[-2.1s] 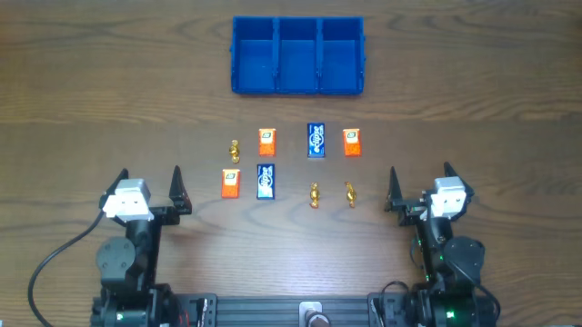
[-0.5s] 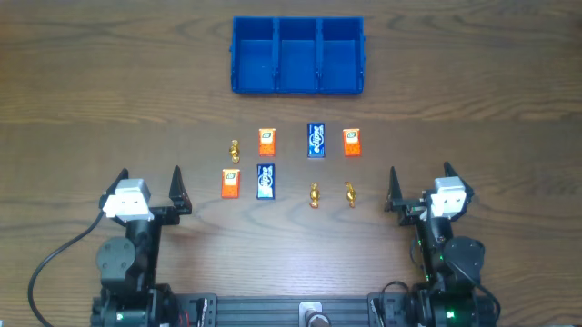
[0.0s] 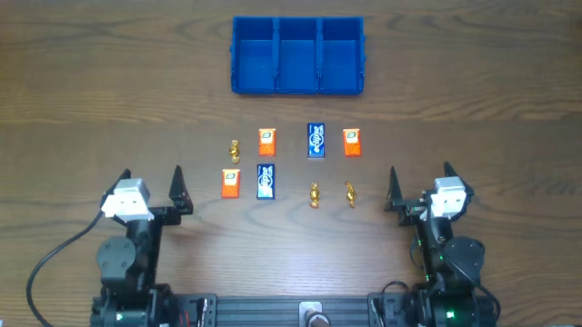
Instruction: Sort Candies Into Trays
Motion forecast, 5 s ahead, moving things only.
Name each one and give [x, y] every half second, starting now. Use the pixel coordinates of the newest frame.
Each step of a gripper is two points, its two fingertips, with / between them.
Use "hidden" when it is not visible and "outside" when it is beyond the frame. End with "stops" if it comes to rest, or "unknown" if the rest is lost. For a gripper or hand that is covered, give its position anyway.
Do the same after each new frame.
orange Tic Tac box: [230, 183] [230, 183] [230, 183] [230, 183] [235, 151] [246, 82] [252, 54] [255, 65] [256, 69] [256, 69] hidden
robot's left gripper: [136, 164]/[184, 165] [194, 148]/[239, 153] [215, 171]/[252, 172] [222, 176]/[250, 177] [231, 174]/[245, 174] [245, 28]/[261, 26] [242, 35]/[275, 33] [256, 103]/[292, 104] [261, 140]/[293, 141] [270, 140]/[284, 140] [244, 9]/[261, 8]

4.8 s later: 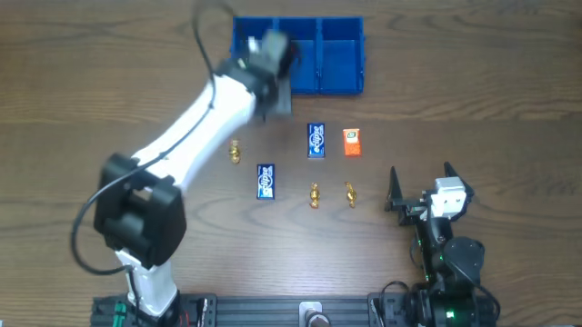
orange Tic Tac box: [352, 143] [352, 143] [352, 143] [352, 142] [352, 141] [352, 140] hidden [251, 56] [245, 74] stops
robot's left gripper: [270, 87]/[285, 87] [249, 43]/[264, 43] [263, 27]/[309, 27] [347, 127]/[388, 130] [350, 141]/[380, 142] [355, 133]/[368, 134] [246, 11]/[262, 9] [252, 47]/[267, 47] [239, 42]/[267, 41] outside [91, 127]/[158, 135]

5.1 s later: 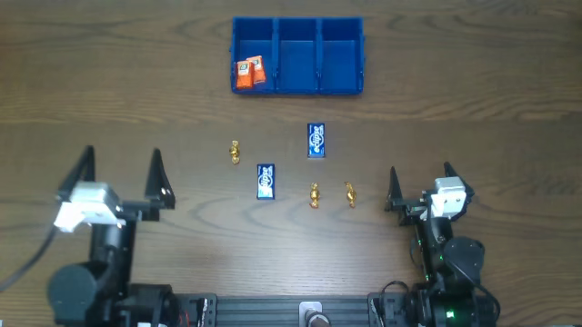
robot's left gripper: [99, 141]/[164, 150] [150, 161]/[197, 170] stops
robot's right gripper: [394, 168]/[444, 162] [394, 168]/[444, 162] [394, 168]/[444, 162] [384, 166]/[431, 154] [310, 122]/[338, 101] [236, 153]/[279, 148] [249, 183]/[290, 184] [254, 184]/[286, 185] [263, 184]/[276, 184] [266, 82]/[282, 81] [291, 32]/[305, 32]

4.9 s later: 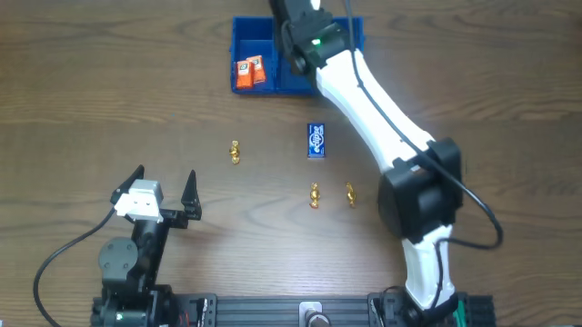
blue Eclipse gum pack: [316, 141] [316, 141] [316, 141] hidden hidden hidden hidden hidden hidden [285, 70] [285, 70]
robot's right gripper: [291, 21]/[306, 21] [287, 44]/[311, 43] [292, 54]/[331, 53] [301, 141]/[336, 142] [305, 146]/[326, 148] [307, 142]/[321, 142] [290, 30]/[307, 30] [292, 47]/[307, 47] [268, 59]/[300, 57] [215, 134]/[244, 129] [223, 150]/[248, 148]

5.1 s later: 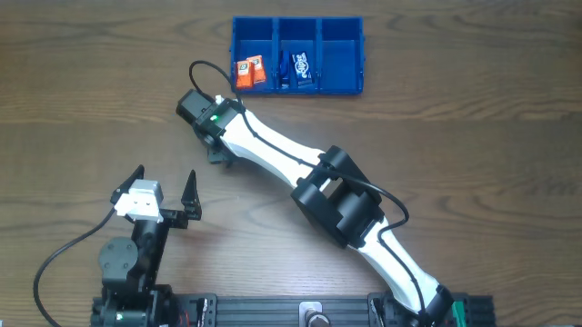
robot's right gripper: [225, 153]/[248, 151] [234, 153]/[239, 153] [281, 57]/[288, 57] [343, 44]/[349, 45] [330, 47]/[349, 49] [306, 125]/[328, 125] [303, 194]/[323, 194] [307, 194]/[322, 194] [310, 191]/[316, 191] [354, 30]/[361, 31] [343, 47]/[355, 47]

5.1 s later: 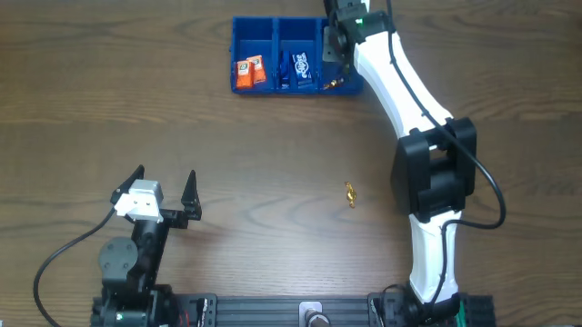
gold-wrapped candy: [350, 194] [350, 194] [350, 194] hidden hidden hidden hidden [349, 78] stops
robot's right gripper: [340, 46]/[356, 47] [338, 100]/[361, 100] [343, 185]/[364, 185] [342, 194]/[362, 195] [347, 194]/[352, 195] [345, 99]/[351, 100] [346, 49]/[352, 49] [328, 37]/[359, 38] [401, 86]/[451, 95] [422, 145]/[473, 153] [403, 164]/[452, 165]

